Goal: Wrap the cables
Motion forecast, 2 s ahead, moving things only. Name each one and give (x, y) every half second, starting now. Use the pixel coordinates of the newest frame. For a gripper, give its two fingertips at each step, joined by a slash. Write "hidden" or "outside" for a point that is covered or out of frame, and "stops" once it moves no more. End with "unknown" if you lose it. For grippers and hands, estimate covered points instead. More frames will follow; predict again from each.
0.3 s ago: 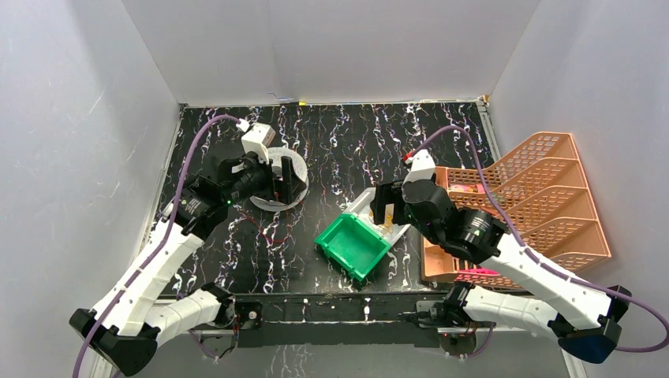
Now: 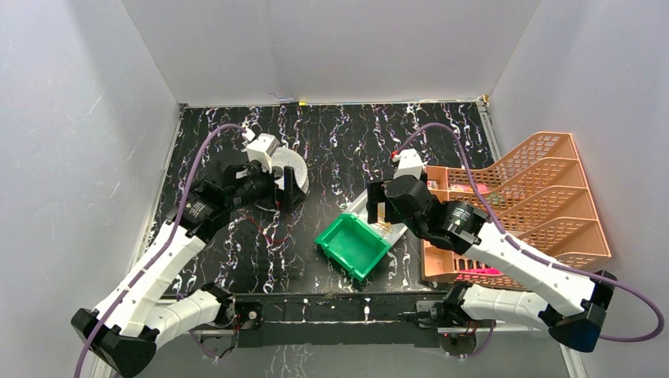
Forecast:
robot's left gripper: (278, 186)/(306, 195) (273, 199)/(301, 207) (271, 210)/(299, 219) stops
robot's right gripper: (368, 204)/(400, 199) (364, 216)/(395, 208) (360, 229)/(387, 225) (360, 228)/(378, 222) (358, 227)/(367, 222)

